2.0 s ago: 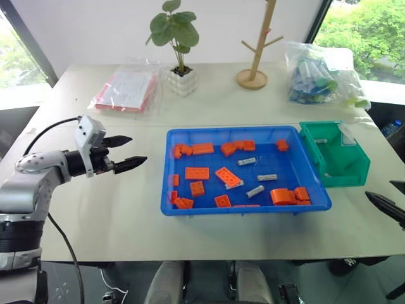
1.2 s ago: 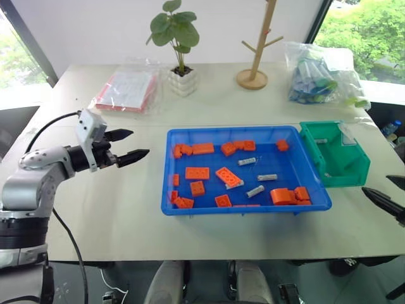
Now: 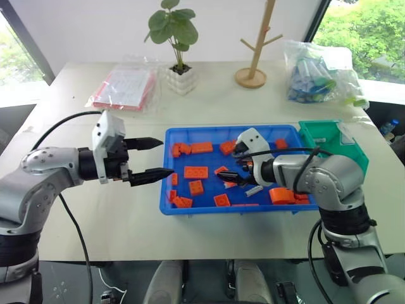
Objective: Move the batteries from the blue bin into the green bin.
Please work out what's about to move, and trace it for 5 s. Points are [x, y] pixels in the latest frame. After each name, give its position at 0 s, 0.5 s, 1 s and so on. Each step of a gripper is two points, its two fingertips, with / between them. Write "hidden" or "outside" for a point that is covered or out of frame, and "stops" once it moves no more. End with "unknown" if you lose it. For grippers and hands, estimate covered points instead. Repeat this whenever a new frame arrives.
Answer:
flat orange brick: [227, 175] [222, 171] [207, 155] [203, 159] [202, 159] [204, 158] [204, 158] [206, 158] stops
white battery: [233, 184] [228, 183] [226, 183] [225, 182] [225, 182] [226, 181] [250, 169] [322, 133] [328, 156] hidden hidden
white battery: [254, 191] [249, 189] [247, 188] [246, 188] [246, 188] [247, 188] [247, 188] [248, 188] [248, 188] [250, 189] [246, 177]
white battery: [246, 161] hidden hidden hidden [236, 157] [237, 158] [238, 158] [239, 158] stops
rounded orange block: [279, 196] [274, 194] [272, 193] [271, 193] [270, 192] [271, 193] stops
left gripper: [164, 143]/[175, 171] [164, 139]/[175, 167] [163, 133]/[176, 161] [165, 131]/[177, 158] [169, 134]/[180, 164] [173, 137]/[181, 168] [173, 133]/[182, 165] [175, 133]/[183, 165] [176, 129]/[185, 161] stops
right gripper: [232, 154]/[216, 174] [224, 158]/[213, 177] [208, 146]/[200, 161] [207, 150]/[202, 171] [225, 163]/[226, 191] [224, 173]/[224, 195] [249, 165]/[246, 171] [324, 130]/[318, 135] [316, 116]/[303, 137] [252, 168]/[256, 194] [242, 169]/[244, 184]

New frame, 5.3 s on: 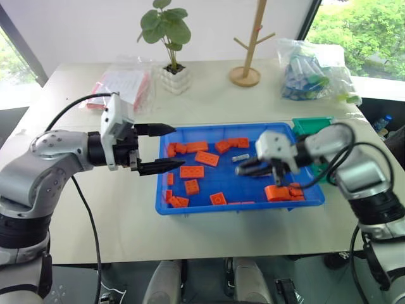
white battery: [244, 169] [304, 147] hidden hidden hidden hidden [318, 158] hidden hidden hidden hidden
white battery: [241, 158] [240, 157] [239, 157] [238, 157] [238, 158] [257, 155] [301, 147] hidden hidden hidden hidden
white battery: [262, 174] [261, 174] [259, 174] [259, 173] [259, 173] [259, 173] [258, 173] [259, 173] [261, 174] [274, 169] [300, 156]
left gripper: [176, 129]/[185, 161] [181, 126]/[189, 159] [182, 125]/[190, 157] [181, 126]/[190, 159] [179, 126]/[188, 158] [179, 124]/[189, 156] [182, 123]/[191, 155] stops
right gripper: [238, 167]/[239, 174] [304, 132]/[296, 143] [289, 124]/[280, 145] [244, 137]/[239, 160] [234, 152]/[231, 165] [254, 148]/[248, 157] [299, 128]/[284, 143] [283, 145]/[274, 167] [257, 164]/[255, 187] [268, 160]/[263, 177] [299, 143]/[289, 159]

